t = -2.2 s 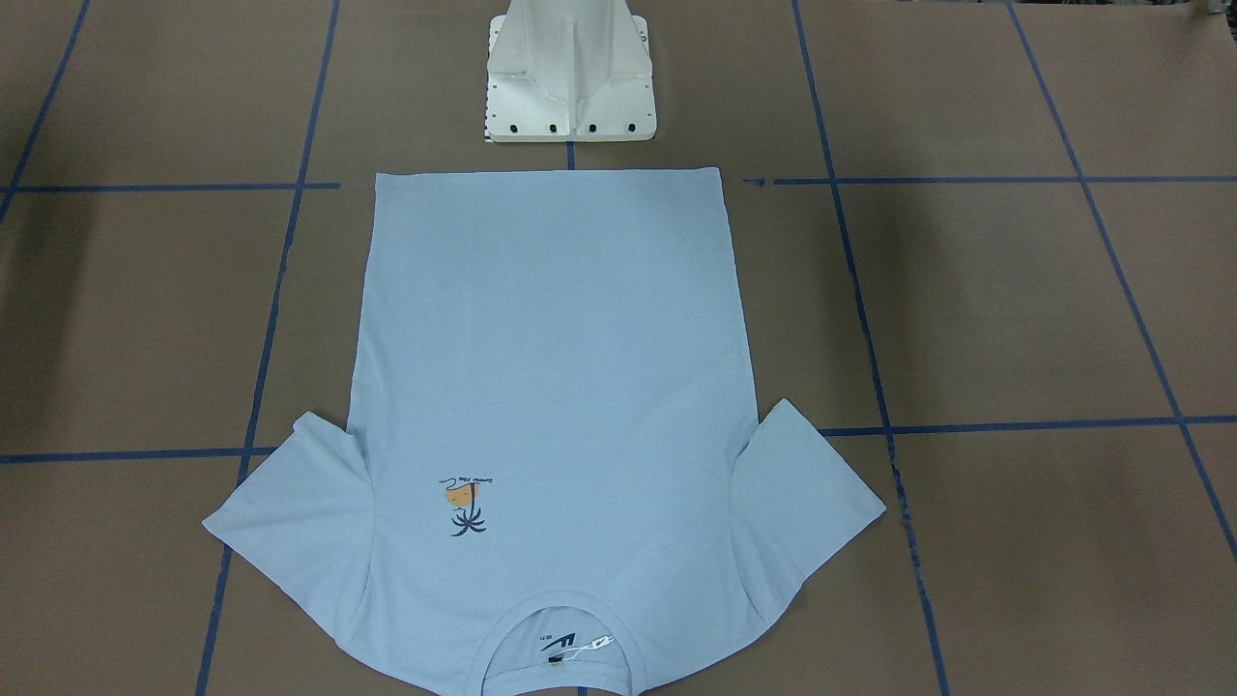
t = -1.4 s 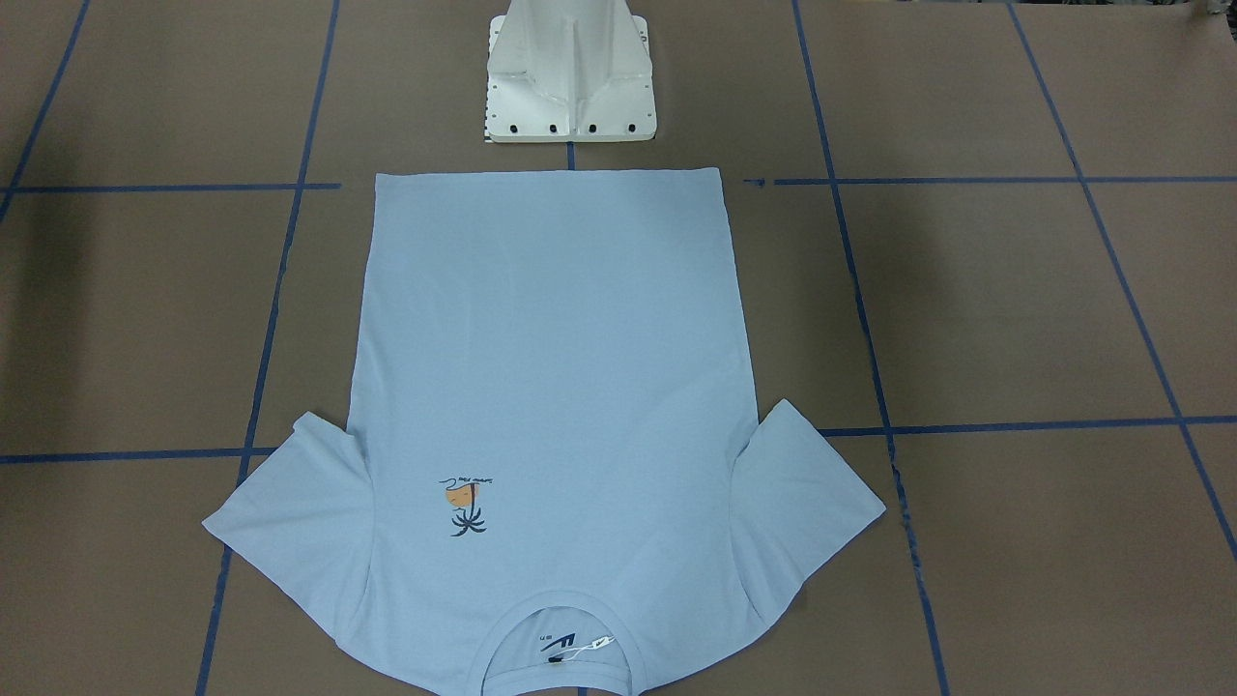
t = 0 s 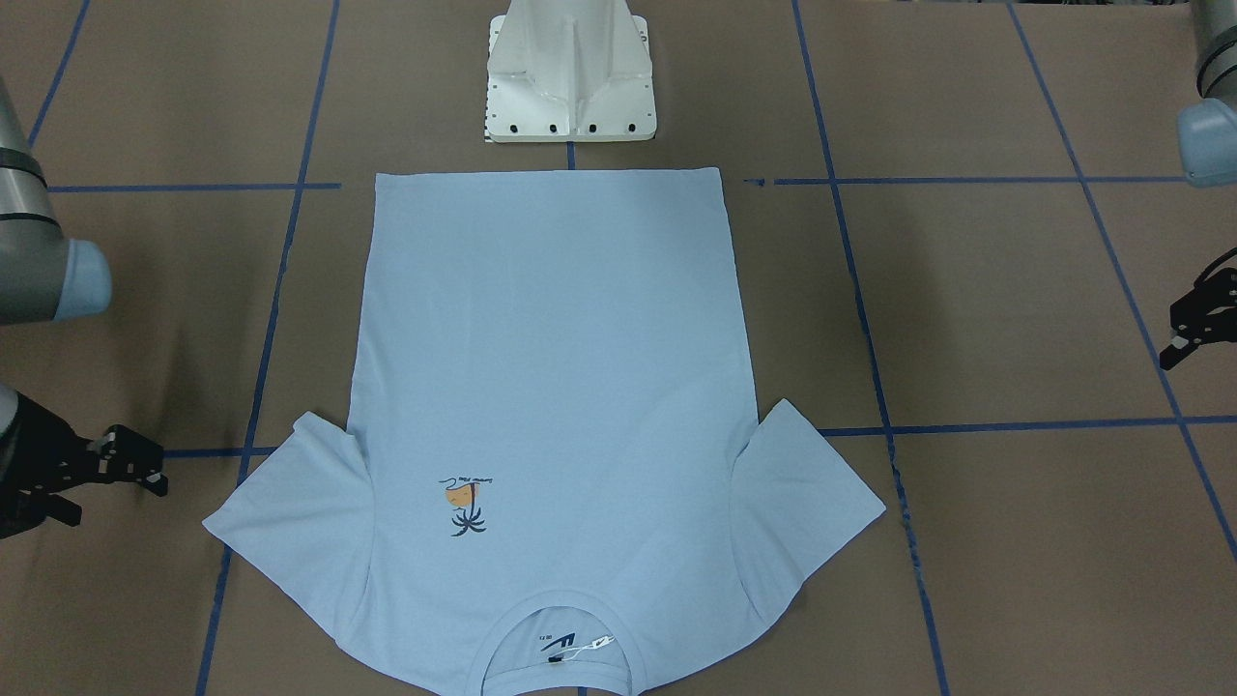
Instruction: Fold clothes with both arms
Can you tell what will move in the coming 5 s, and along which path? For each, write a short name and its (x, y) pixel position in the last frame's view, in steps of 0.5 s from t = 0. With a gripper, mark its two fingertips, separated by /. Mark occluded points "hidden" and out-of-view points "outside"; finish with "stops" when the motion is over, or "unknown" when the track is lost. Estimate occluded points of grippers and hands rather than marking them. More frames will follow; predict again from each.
robot's left gripper: outside/(1166, 366) outside/(1157, 370) outside/(1158, 371) outside/(1158, 371) outside/(1158, 372) outside/(1159, 372) outside/(1161, 372) outside/(1163, 373) outside/(1157, 392) (1122, 470)/(1034, 450) (954, 497)/(880, 494)
robot's right gripper: (165, 491)/(84, 519) (221, 508)/(141, 534) (247, 515)/(170, 541) (254, 512)/(188, 535) (237, 525)/(224, 529) (250, 525)/(248, 526) (380, 513)/(379, 513) (455, 558)/(454, 558) (487, 558)/(446, 568) (474, 485)/(390, 494) (372, 411)/(281, 415)

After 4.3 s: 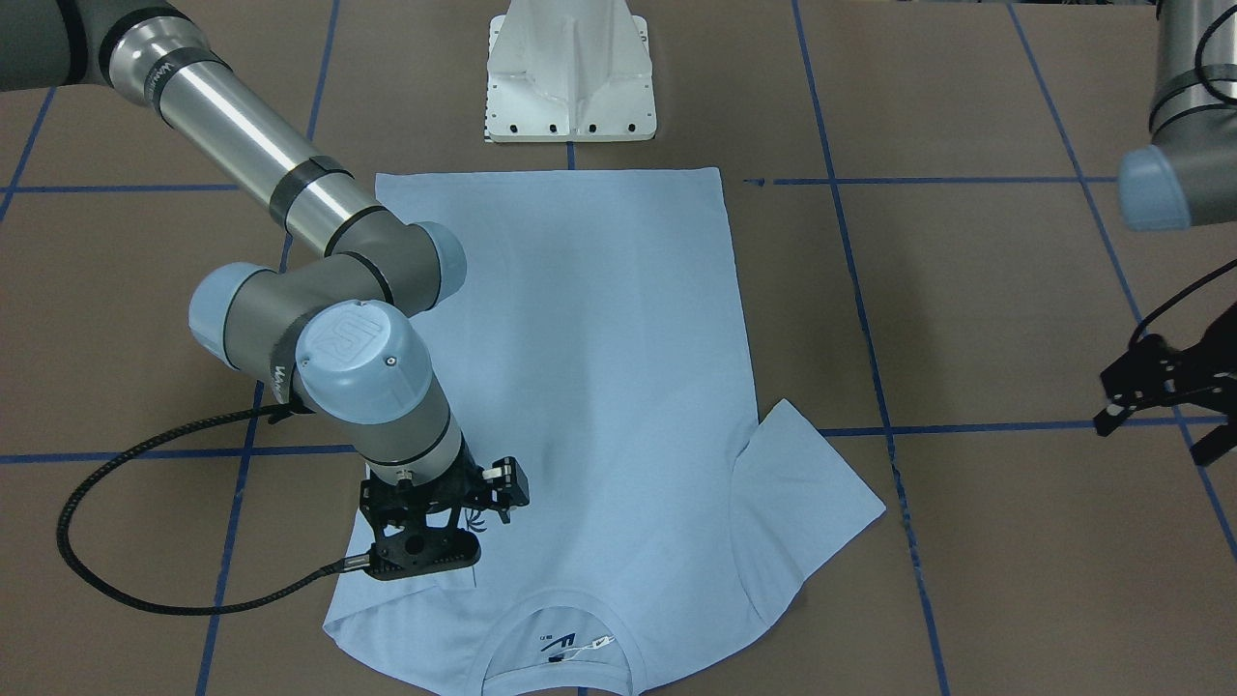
robot's left gripper: (1186, 461)/(1094, 433) (989, 483)/(912, 477) (925, 516)/(856, 519) (907, 514)/(844, 516) (898, 511)/(842, 513) (875, 515)/(854, 515) (841, 510)/(840, 510) (689, 496)/(688, 496) (621, 495)/(612, 497) (656, 459)/(599, 466) (753, 342)/(685, 338)
robot's right gripper: (500, 514)/(421, 527) (393, 424)/(304, 428) (349, 395)/(258, 400) (345, 391)/(254, 396) (345, 393)/(254, 397) (346, 393)/(255, 397) (344, 393)/(253, 397) (344, 392)/(254, 396) (344, 396)/(258, 404) (353, 377)/(269, 386) (408, 257)/(335, 259)

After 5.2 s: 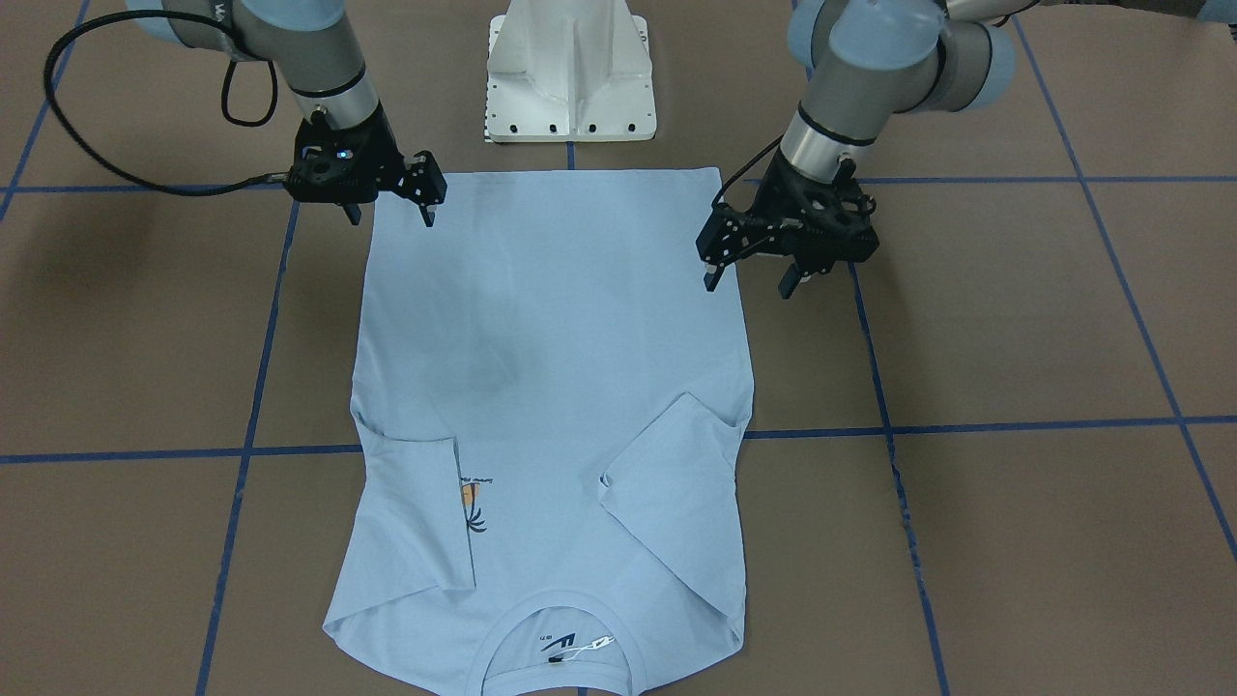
robot's left gripper: (779, 296)/(710, 288) (799, 247)/(729, 237) (799, 246)/(729, 236) (799, 246)/(728, 236) (800, 247)/(729, 236) (802, 248)/(731, 239) (800, 247)/(730, 239) (752, 199)/(693, 202) (733, 174)/(680, 184) (735, 178)/(685, 190) (732, 184)/(693, 194)
robot's right gripper: (430, 223)/(362, 222) (426, 188)/(367, 186) (417, 184)/(360, 181) (401, 186)/(372, 184) (396, 186)/(367, 184) (387, 180)/(386, 180) stops

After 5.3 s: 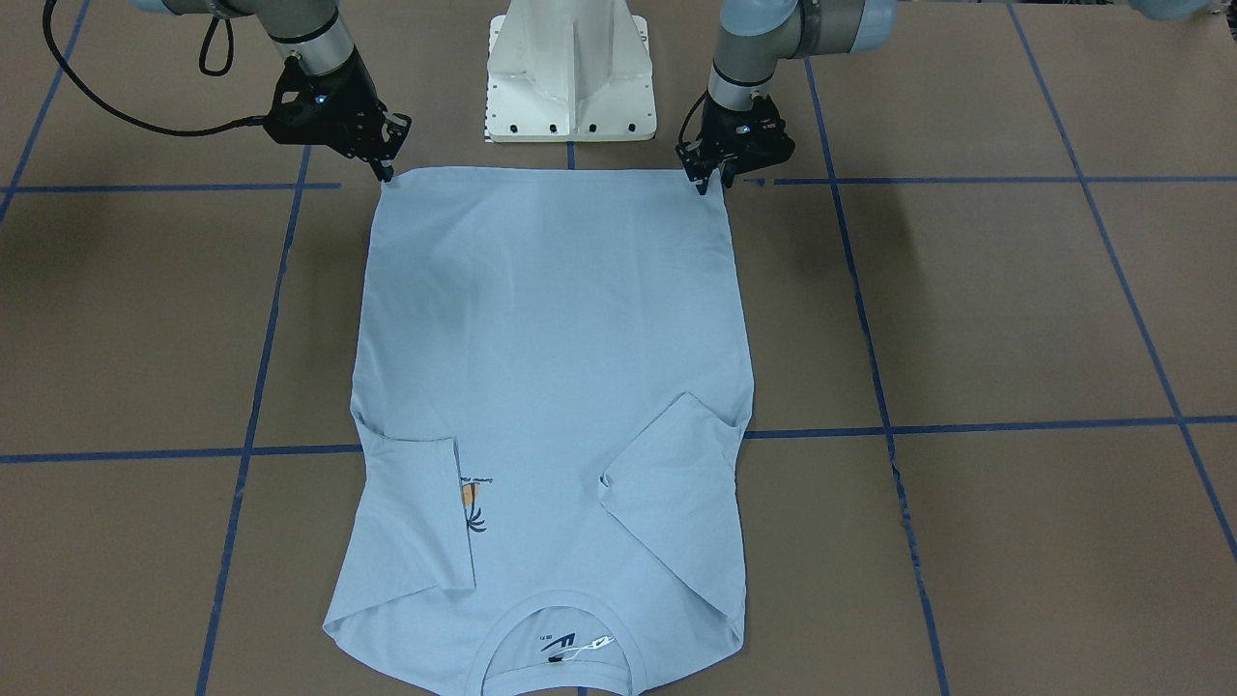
light blue T-shirt: (549, 435) (549, 435) (550, 419) (554, 370) (558, 320) (560, 324) (563, 344) (565, 375) (568, 406) (569, 413) (569, 417)
robot's left gripper: (727, 186)/(698, 193) (714, 186)/(706, 188) (709, 176)/(708, 176) (716, 128)/(715, 128) (686, 59)/(685, 59) (690, 56)/(689, 56) (716, 119)/(715, 119) (752, 206)/(751, 206) (762, 314)/(762, 314) (810, 413)/(809, 414) (811, 446)/(810, 446)
robot's right gripper: (389, 180)/(388, 180) (388, 180)/(388, 180) (384, 179)/(383, 179) (368, 142)/(367, 142) (364, 65)/(363, 65) (350, 96)/(350, 96) (339, 181)/(338, 181) (363, 295)/(362, 295) (359, 408)/(358, 408) (362, 471)/(360, 471) (367, 495)/(366, 495)

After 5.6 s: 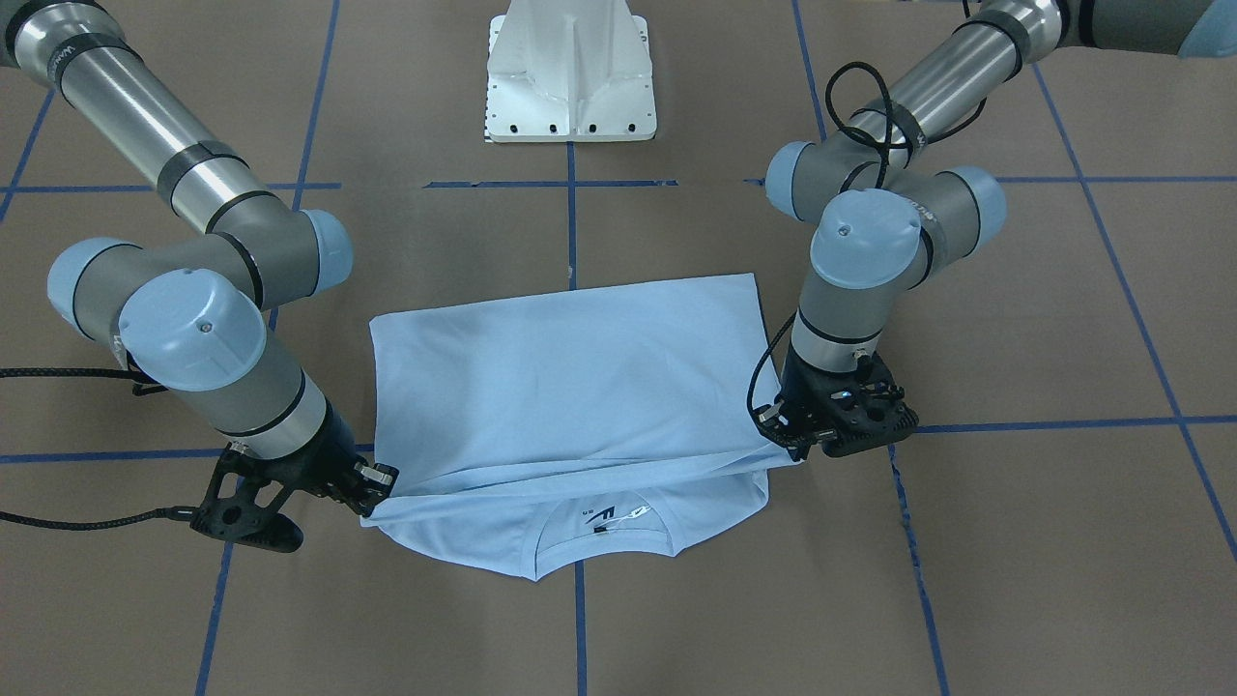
light blue T-shirt: (570, 421) (570, 421) (572, 422) (574, 423) (574, 423) (574, 423) (557, 407) (514, 366) (470, 325) (452, 297) (441, 276)
robot's left gripper: (796, 456)/(795, 456) (793, 455)/(792, 455) (823, 449)/(778, 460) (829, 430)/(759, 443) (823, 414)/(752, 424) (820, 410)/(749, 419) (815, 408)/(745, 416) (814, 407)/(743, 415) (807, 401)/(737, 409) (782, 380)/(715, 387) (737, 333)/(674, 340)
robot's right gripper: (370, 508)/(369, 508) (367, 507)/(366, 507) (387, 503)/(339, 499) (399, 448)/(331, 448) (398, 356)/(334, 358) (416, 330)/(356, 333) (398, 332)/(379, 333) (377, 314)/(376, 314) (333, 186)/(332, 186) (344, 107)/(336, 108) (377, 128)/(322, 139)

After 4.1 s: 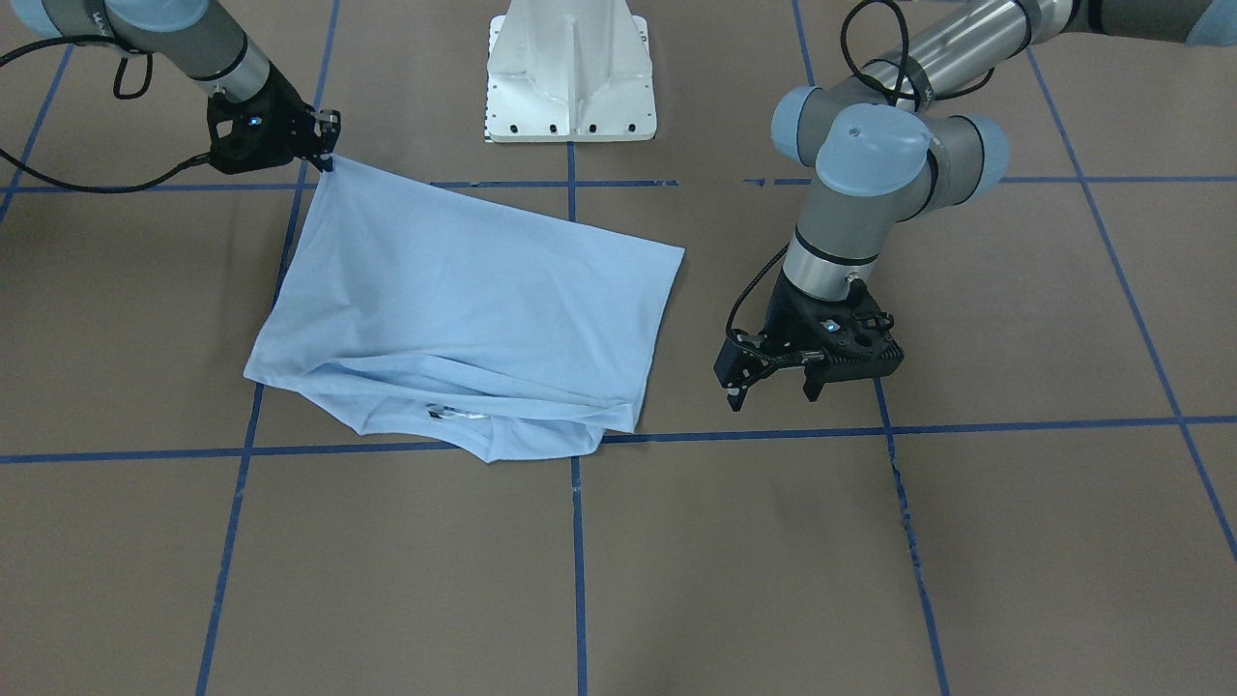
light blue T-shirt: (464, 319) (450, 294) (441, 276) (441, 276) (441, 276) (442, 277) (443, 279) (445, 280) (482, 319) (520, 359) (558, 398)
robot's left gripper: (805, 398)/(735, 406) (780, 378)/(712, 385) (727, 315)/(666, 323) (669, 209)/(622, 225) (663, 218)/(621, 236) (661, 226)/(624, 243) (645, 238)/(640, 240) (654, 250)/(653, 250) (691, 314)/(691, 314) (727, 435)/(727, 435) (705, 543)/(704, 543)
robot's right gripper: (331, 169)/(330, 169) (349, 104)/(334, 106) (380, 135)/(322, 147) (397, 184)/(334, 201) (391, 206)/(327, 222) (388, 209)/(324, 225) stops

